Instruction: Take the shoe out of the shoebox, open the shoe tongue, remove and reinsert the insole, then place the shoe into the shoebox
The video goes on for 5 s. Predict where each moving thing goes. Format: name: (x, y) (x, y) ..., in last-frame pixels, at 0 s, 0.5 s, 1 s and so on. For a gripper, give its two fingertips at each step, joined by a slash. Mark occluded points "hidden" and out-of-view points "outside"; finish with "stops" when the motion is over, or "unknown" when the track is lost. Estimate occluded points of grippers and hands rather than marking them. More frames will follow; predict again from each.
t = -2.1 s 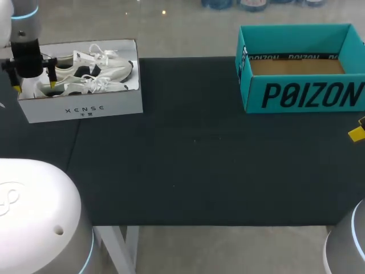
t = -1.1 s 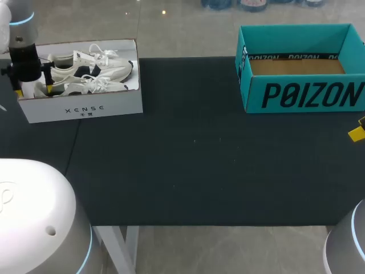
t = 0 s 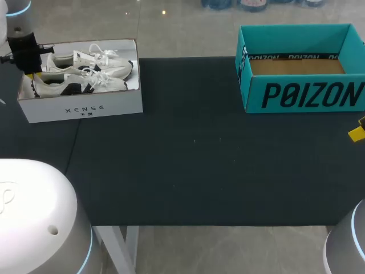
white sneaker with black logo: (80, 87) (89, 58) (133, 66) (179, 95) (216, 122) (226, 148) (225, 155) stops
black insole with white logo: (80, 92) (89, 62) (132, 68) (178, 98) (215, 124) (225, 149) (225, 156) stops
left gripper: (33, 79)/(36, 78) (38, 53)/(41, 51) (78, 56)/(82, 54) (129, 85)/(132, 83) (165, 113)/(169, 111) (177, 139)/(182, 137) (177, 148)/(188, 146) (172, 128)/(201, 119) (154, 116)/(181, 99) (153, 117)/(179, 98) (152, 131)/(170, 108)

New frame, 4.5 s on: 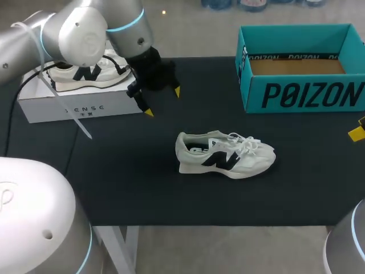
left gripper: (153, 117)/(179, 98) (152, 131)/(170, 108) (150, 145)/(162, 118) (152, 156)/(160, 128) (159, 162)/(167, 136) (169, 166)/(176, 140) (178, 169)/(183, 142) (181, 170)/(185, 143) stops

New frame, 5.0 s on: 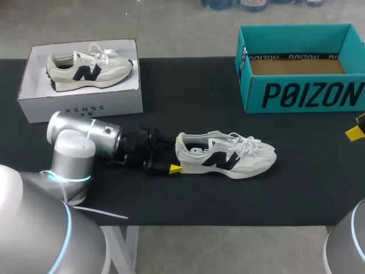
right gripper: (348, 137)/(358, 121) (280, 140)/(313, 129) (229, 141)/(260, 128) (216, 131)/(248, 119) (210, 133)/(245, 130) (207, 136)/(241, 139) (207, 140)/(241, 143) (203, 145)/(236, 144) (204, 149)/(235, 144) (205, 152)/(237, 146) (209, 150)/(241, 145)

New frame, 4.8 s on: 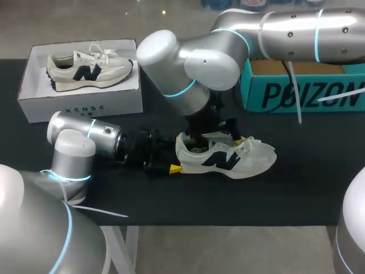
right gripper: (208, 151)/(239, 146) (211, 148)/(244, 144) (213, 146)/(246, 143) (216, 145)/(247, 144) (227, 143)/(249, 144) (237, 141)/(251, 144) (228, 139)/(246, 141) (230, 137)/(235, 138) (242, 137)/(246, 138) (250, 136)/(254, 138) (236, 127)/(258, 132)

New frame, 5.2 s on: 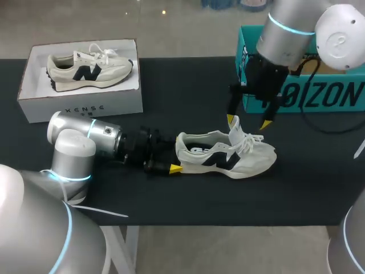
right gripper: (230, 124)/(260, 130) (226, 135)/(253, 128) (226, 146)/(246, 128) (229, 153)/(239, 129) (227, 150)/(228, 134) (220, 142)/(216, 138) (216, 140)/(215, 136) (219, 140)/(218, 136) (216, 147)/(216, 143) (215, 151)/(214, 147) (213, 154)/(213, 150)

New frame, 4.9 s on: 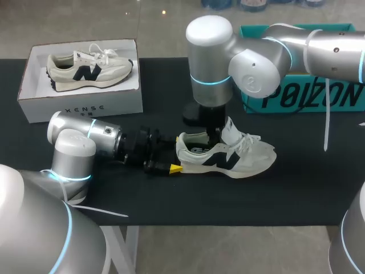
black insole with white logo: (225, 158) (225, 159) (225, 159) (226, 156) (227, 151) (222, 146) (210, 138) (202, 133) (200, 135) (203, 136) (205, 136)
right gripper: (214, 152)/(213, 148) (210, 160)/(210, 155) (209, 156)/(209, 152) (213, 150)/(213, 146) (220, 142)/(220, 139) (215, 137)/(214, 134) (202, 130)/(202, 127) (193, 125)/(194, 121) (192, 128)/(193, 123) (196, 128)/(196, 121) (199, 129)/(198, 119)

